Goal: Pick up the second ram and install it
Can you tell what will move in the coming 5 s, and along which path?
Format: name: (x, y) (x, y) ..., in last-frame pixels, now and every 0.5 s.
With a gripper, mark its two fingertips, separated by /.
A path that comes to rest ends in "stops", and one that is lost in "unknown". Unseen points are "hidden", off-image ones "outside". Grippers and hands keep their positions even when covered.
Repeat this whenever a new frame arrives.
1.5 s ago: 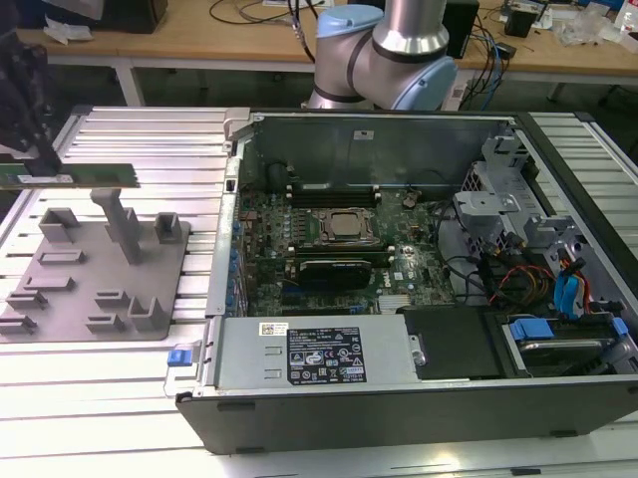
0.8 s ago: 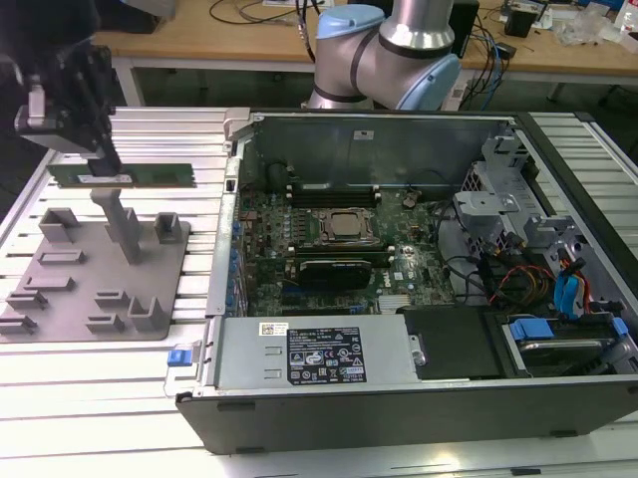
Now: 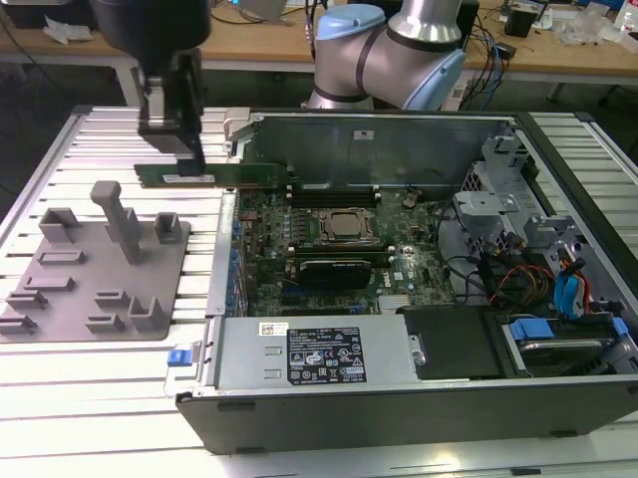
green RAM stick: (210, 175) (246, 176) (282, 176) (298, 175) (304, 171) (320, 178) (333, 184) (335, 192) (337, 200) (338, 207) (340, 214)
gripper: (190, 194)/(190, 194) (227, 194)/(227, 194) (271, 195)/(271, 195) (285, 195)/(285, 195) (288, 188)/(288, 188) (307, 193)/(307, 193) (319, 201)/(319, 201) (322, 208)/(322, 208) (322, 214)/(322, 214) (323, 221)/(323, 221) (326, 230)/(326, 230)

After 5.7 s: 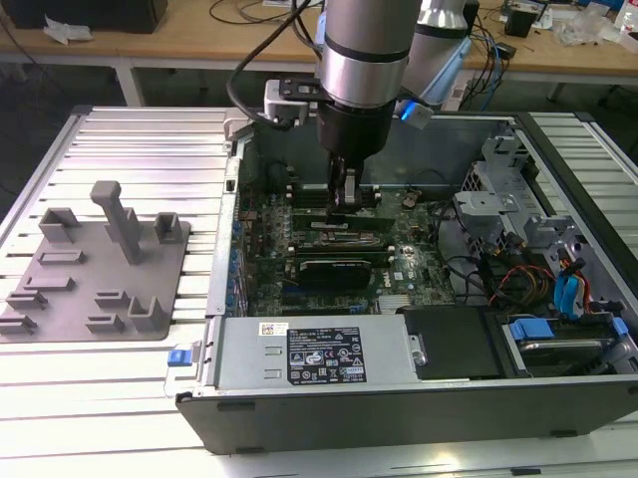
green RAM stick: (342, 223) (342, 225) (343, 226) (343, 227) (343, 229) (343, 231) (342, 233) (342, 235) stops
gripper: (330, 238)/(330, 238) (330, 238)/(330, 238) (330, 240)/(330, 240) (329, 242)/(329, 242) (329, 242)/(329, 242) (329, 242)/(329, 242) (329, 245)/(329, 245) (329, 249)/(329, 249) stops

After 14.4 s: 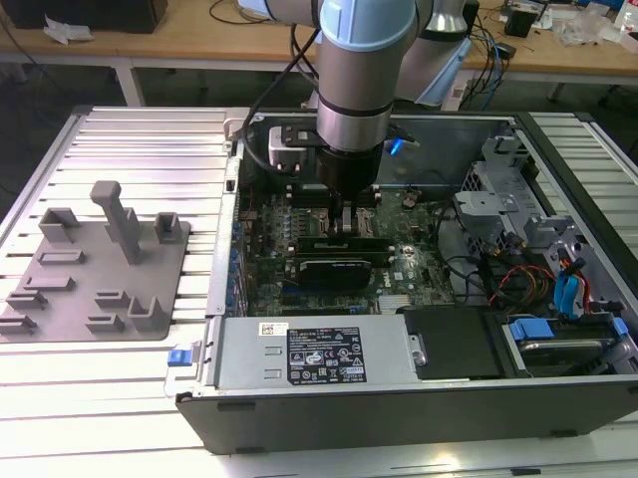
gripper: (330, 258)/(330, 258) (330, 258)/(330, 258) (330, 258)/(330, 258) (330, 259)/(330, 259) (330, 259)/(330, 259) (330, 254)/(330, 258) (331, 247)/(332, 251) (343, 247)/(344, 251) stops

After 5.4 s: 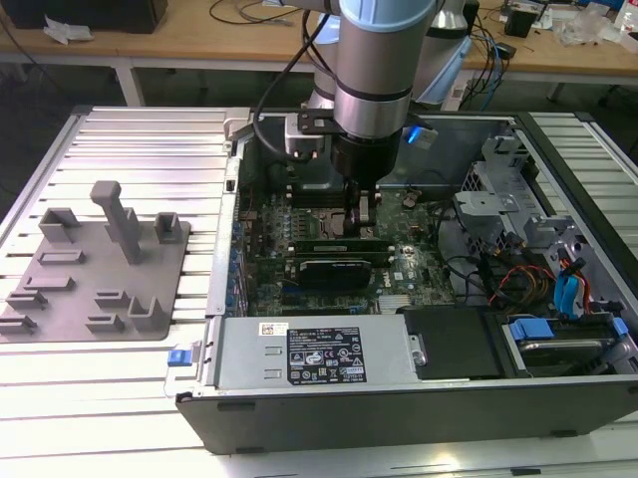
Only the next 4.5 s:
gripper: (345, 250)/(345, 250) (346, 250)/(346, 250) (346, 250)/(346, 250) (350, 250)/(350, 250) (377, 250)/(377, 250) (377, 254)/(377, 254) stops

